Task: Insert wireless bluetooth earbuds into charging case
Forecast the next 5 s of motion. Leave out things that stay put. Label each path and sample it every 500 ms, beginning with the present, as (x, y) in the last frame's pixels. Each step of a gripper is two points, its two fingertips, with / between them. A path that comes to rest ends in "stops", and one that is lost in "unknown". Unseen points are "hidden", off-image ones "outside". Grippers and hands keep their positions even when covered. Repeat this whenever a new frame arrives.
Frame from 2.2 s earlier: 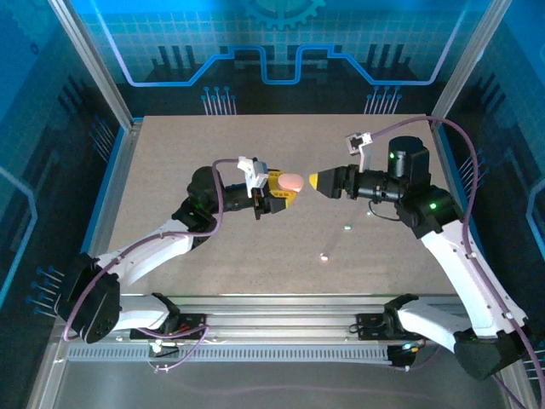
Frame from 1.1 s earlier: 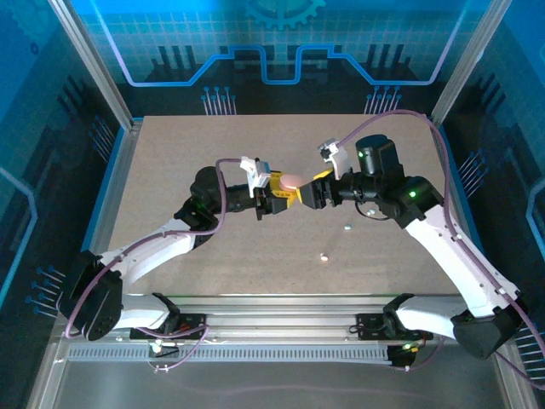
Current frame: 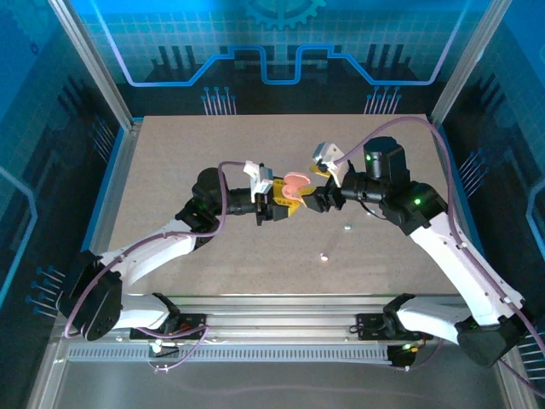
pink earbud: (324, 257) (324, 257) (324, 257) (324, 257) (324, 257) (324, 257) (322, 257) (313, 251) (309, 248) (308, 248) (298, 252)
robot's right gripper: (301, 186)/(314, 167) (312, 176)/(329, 157) (345, 192)/(360, 197) (321, 252)/(335, 258) (314, 255)/(329, 262) (313, 249)/(326, 256) (314, 249)/(324, 255) (307, 239)/(316, 244) (308, 238)/(318, 243) (304, 239)/(314, 243) (296, 239)/(304, 241)

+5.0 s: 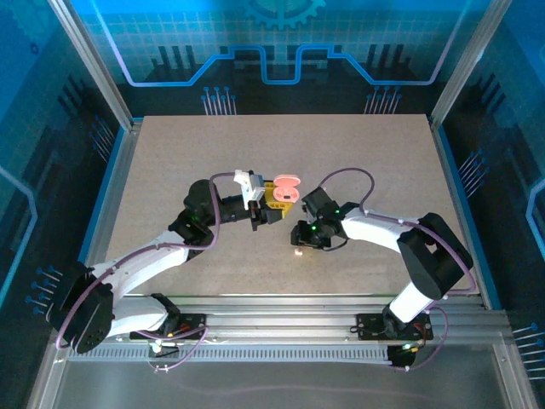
pink earbud charging case: (286, 189) (282, 188) (277, 188) (274, 187) (274, 188) (275, 188) (275, 188) (274, 185) (276, 185) (279, 186) (287, 191)
pink earbud: (298, 252) (298, 252) (298, 252) (298, 252) (298, 252) (299, 252) (299, 246) (298, 220) (299, 209) (300, 202) (298, 194)
robot's left gripper: (287, 189)/(291, 200) (285, 187)/(290, 198) (276, 185)/(281, 197) (275, 186)/(280, 198) (275, 186)/(280, 198) (275, 186)/(281, 198) (275, 186)/(281, 198) (274, 183)/(280, 195) (275, 183)/(281, 195) (278, 185)/(284, 196) (286, 191)/(292, 201)
robot's right gripper: (295, 239)/(304, 241) (293, 234)/(303, 235) (291, 237)/(301, 236) (293, 242)/(303, 241) (295, 244)/(302, 243) (295, 247)/(302, 246) (296, 246)/(300, 246) (297, 209)/(300, 210) (297, 199)/(298, 202) (301, 192)/(301, 194) (297, 183)/(298, 186)

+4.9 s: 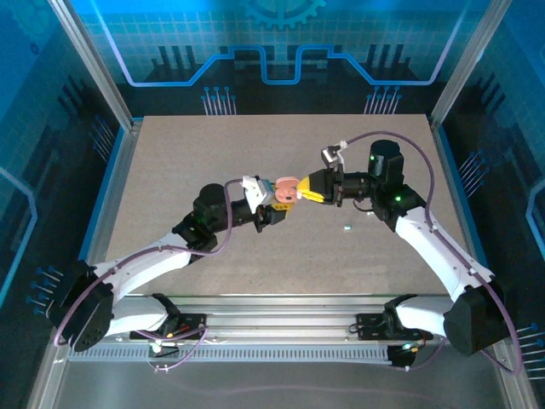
robot's left gripper: (285, 190)/(291, 201) (290, 190)/(296, 201) (292, 190)/(298, 201) (294, 191)/(300, 202) (295, 192)/(301, 203) (295, 191)/(300, 202) (294, 189)/(300, 200) stops
robot's right gripper: (299, 183)/(299, 186) (293, 184)/(294, 187) stops

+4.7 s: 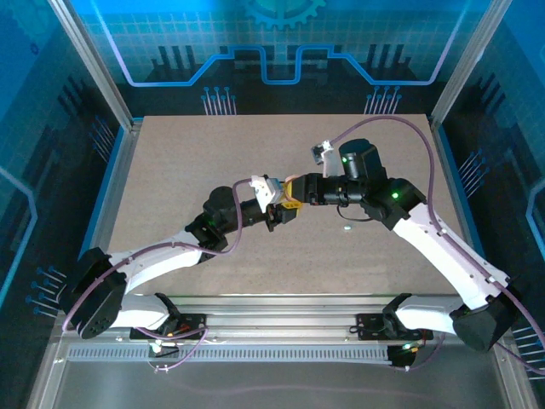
pink earbud: hidden hidden hidden hidden hidden hidden (322, 189) (322, 189) (322, 189) (322, 198) (322, 216)
robot's left gripper: (296, 187)/(302, 198) (296, 187)/(303, 198) (296, 186)/(303, 197) (296, 187)/(303, 197) (296, 186)/(303, 197) (295, 182)/(302, 193) (288, 180)/(295, 191) stops
robot's right gripper: (290, 185)/(296, 186) (291, 185)/(298, 186) (294, 186)/(299, 187) (292, 186)/(298, 187) (293, 187)/(301, 188) (324, 177)/(332, 179) (332, 185)/(341, 188) (323, 179)/(333, 182) (318, 183)/(327, 183) (321, 190)/(328, 190) (321, 219)/(328, 219)

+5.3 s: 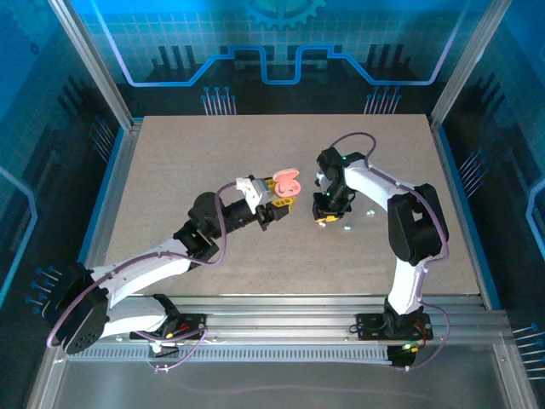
pink earbud charging case: (287, 184) (286, 183) (286, 183) (286, 183) (286, 183) (286, 184) (288, 186) (291, 190) (295, 194) stops
pink earbud: (283, 189) (282, 188) (282, 188) (282, 188) (282, 188) (281, 189) (283, 191) (287, 195) (290, 198) stops
pink earbud: (322, 224) (322, 224) (322, 224) (323, 223) (323, 222) (320, 201) (316, 195) (311, 195) (305, 195) stops
robot's left gripper: (286, 182)/(293, 193) (285, 181)/(292, 192) (285, 181)/(292, 192) (285, 181)/(292, 192) (285, 181)/(292, 192) (284, 182)/(291, 193) (286, 184)/(293, 195) (292, 189)/(298, 200) (295, 192)/(300, 203) stops
robot's right gripper: (320, 218)/(328, 218) (318, 216)/(328, 215) (320, 218)/(327, 217) (321, 219)/(327, 218) (322, 220)/(326, 219) (322, 192)/(325, 193) (318, 186)/(320, 187) (309, 186)/(311, 187) (304, 187)/(307, 188) stops

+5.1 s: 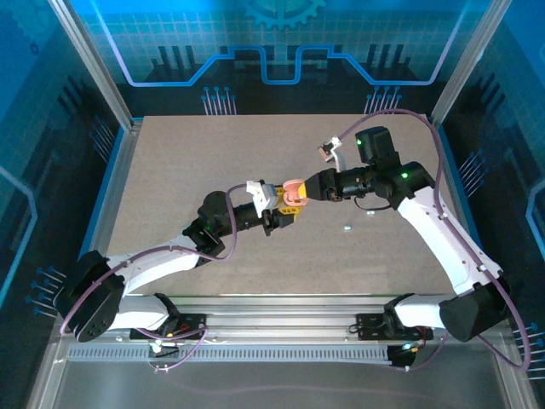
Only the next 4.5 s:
robot's right gripper: (301, 188)/(305, 190) (301, 188)/(307, 189) (314, 179)/(324, 181) (310, 168)/(320, 173) (304, 162)/(315, 169) (302, 166)/(313, 173) (305, 176)/(315, 183) (303, 187)/(312, 193) (297, 191)/(302, 196) (297, 191)/(299, 195)

